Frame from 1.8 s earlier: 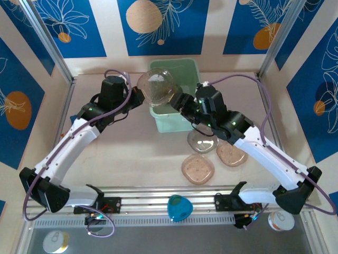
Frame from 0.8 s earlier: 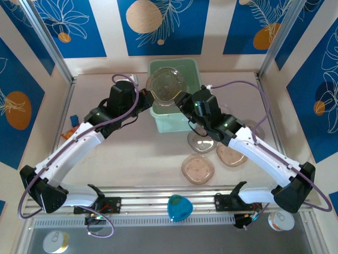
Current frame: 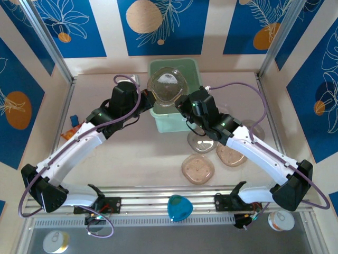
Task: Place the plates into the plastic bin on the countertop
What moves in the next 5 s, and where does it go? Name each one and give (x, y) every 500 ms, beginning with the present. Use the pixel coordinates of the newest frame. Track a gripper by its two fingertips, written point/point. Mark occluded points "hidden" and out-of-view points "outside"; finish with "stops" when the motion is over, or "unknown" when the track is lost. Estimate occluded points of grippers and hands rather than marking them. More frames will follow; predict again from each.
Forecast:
translucent brown plate: (167, 87) (167, 87) (171, 86) (176, 69) (176, 72) (176, 81) (174, 85) (173, 88) (171, 91) stops
robot's left gripper: (154, 96)/(154, 96) (150, 100)/(158, 97) (132, 97)/(149, 89) (118, 97)/(135, 90) (121, 102)/(138, 97) (123, 103)/(140, 99) (125, 104)/(141, 99) (125, 104)/(140, 99) (125, 105)/(140, 100) (125, 106)/(140, 101) (125, 109)/(139, 104)
robot's right gripper: (178, 100)/(179, 101) (178, 101)/(179, 101) (181, 98)/(181, 98) (186, 83)/(186, 83) (182, 79)/(182, 80) (182, 90)/(182, 91) (175, 90)/(175, 90) (175, 94)/(175, 94) (174, 97)/(174, 97) (173, 94)/(174, 98) (169, 85)/(172, 97)

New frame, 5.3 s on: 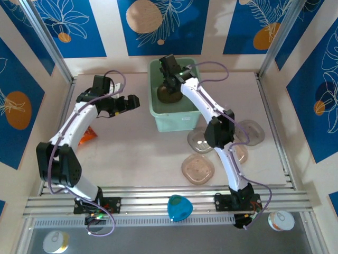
green plastic bin: (176, 95) (176, 95) (176, 95) (176, 94) (179, 92) (179, 91) (178, 91) (169, 86) stops
translucent brown plate: (170, 93) (170, 93) (170, 93) (170, 93) (171, 91) (172, 91) (171, 91) (165, 86) stops
robot's left gripper: (123, 111)/(138, 105) (125, 121)/(139, 115) (141, 135)/(154, 129) (157, 142)/(168, 137) (166, 143)/(177, 138) (164, 141)/(176, 136) (160, 146)/(172, 139) (162, 146)/(173, 139) (172, 144)/(184, 138) (178, 143)/(190, 138) (183, 143)/(194, 139)
robot's right gripper: (166, 72)/(172, 86) (171, 67)/(182, 81) (200, 79)/(212, 89) (217, 108)/(227, 117) (221, 117)/(229, 125) (215, 119)/(223, 127) (196, 102)/(205, 108) (184, 99)/(193, 105) (207, 100)/(219, 107) (218, 112)/(229, 120) (219, 111)/(227, 119)

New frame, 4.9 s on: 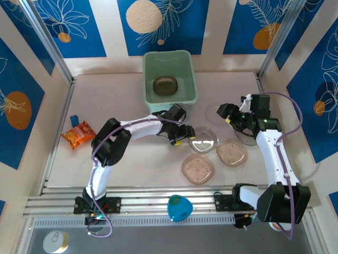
translucent grey plate: (203, 140) (203, 140) (203, 140) (203, 139) (204, 137) (206, 133) (206, 130) (206, 126) (208, 125) stops
robot's left gripper: (182, 143)/(193, 139) (185, 144)/(194, 141) (188, 144)/(192, 142) (191, 143)/(191, 143) (192, 139)/(192, 138) (194, 136)/(194, 136) (192, 133)/(192, 133) (191, 130)/(191, 129) (194, 129)/(194, 129) stops
robot's right gripper: (218, 111)/(227, 119) (220, 113)/(228, 121) (221, 114)/(228, 121) (222, 114)/(229, 121) (224, 114)/(231, 122) (225, 116)/(232, 124) (223, 122)/(230, 130) (217, 139)/(222, 146) (218, 136)/(222, 142) (219, 134)/(222, 139) (218, 134)/(219, 137)

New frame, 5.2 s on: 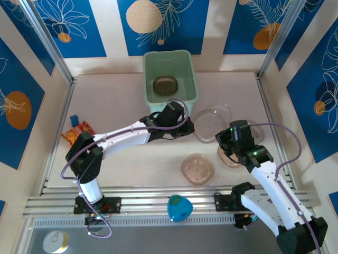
green plastic bin: (170, 86) (170, 86) (170, 86) (170, 86) (170, 86) (169, 92) (169, 101) (169, 107) stops
translucent brown plate: (165, 86) (165, 86) (165, 86) (165, 86) (165, 86) (166, 91) (165, 99) (165, 105) stops
translucent grey plate: (209, 126) (212, 125) (216, 111) (218, 97) (206, 81) (200, 76) (192, 70) (180, 69) (165, 75) (164, 89) (163, 99)
robot's left gripper: (194, 130)/(194, 130) (188, 130)/(199, 127) (173, 115)/(188, 112) (139, 83)/(153, 80) (142, 94)/(149, 93) (143, 98)/(145, 98) (143, 112)/(144, 112) (142, 119)/(146, 118) (130, 106)/(139, 104) (122, 102)/(132, 98) (121, 102)/(132, 99)
robot's right gripper: (218, 135)/(218, 136) (220, 135)/(220, 135) (226, 129)/(226, 129) (227, 108)/(227, 109) (216, 91)/(216, 91) (209, 87)/(209, 87) (204, 84)/(204, 84) (190, 77)/(191, 77) (174, 82)/(174, 82) (171, 97)/(172, 97) (169, 104)/(169, 104)

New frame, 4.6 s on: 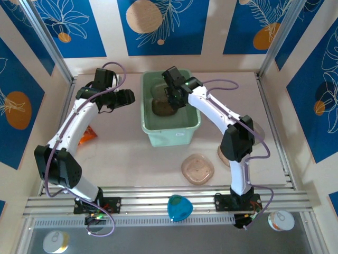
translucent grey plate: (164, 93) (164, 100) (165, 104) stops
robot's left gripper: (122, 102)/(132, 99) (122, 103)/(132, 100) (122, 106)/(132, 103) (122, 107)/(132, 103) (121, 109)/(131, 106) (121, 111)/(131, 107) (121, 111)/(131, 107) (124, 112)/(134, 107) (124, 111)/(134, 106) (125, 112)/(135, 107) (125, 113)/(135, 109)
robot's right gripper: (172, 100)/(172, 100) (168, 103)/(168, 103) (170, 106)/(171, 106) (171, 108)/(171, 110) (167, 99)/(172, 112) (162, 86)/(171, 102) (178, 73)/(191, 90) (216, 85)/(225, 102) (224, 97)/(229, 110) (216, 113)/(218, 124) (215, 122)/(215, 130)

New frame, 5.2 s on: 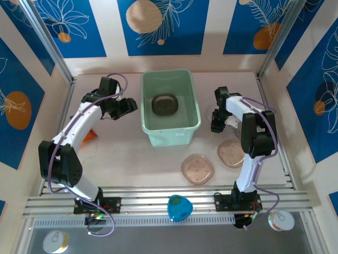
clear pinkish plate: (219, 114) (219, 114) (218, 113) (220, 107) (218, 99) (202, 86) (180, 84) (169, 93) (166, 100) (166, 102) (166, 104)
robot's left gripper: (125, 114)/(136, 109) (126, 112)/(136, 108) (126, 112)/(136, 107) (127, 112)/(137, 107) (127, 114)/(137, 110) (131, 116)/(141, 111) (138, 117)/(147, 113) (130, 113)/(140, 109) (126, 113)/(136, 109) (123, 114)/(133, 110) (123, 114)/(133, 110)
robot's right gripper: (215, 123)/(215, 130) (215, 125)/(215, 128) (217, 125)/(217, 125) (220, 118)/(220, 119) (220, 109)/(220, 109) (208, 96)/(208, 96) (184, 93)/(184, 93) (174, 101)/(175, 101) (170, 105)/(170, 105) (170, 110)/(170, 111) (167, 101)/(171, 112)

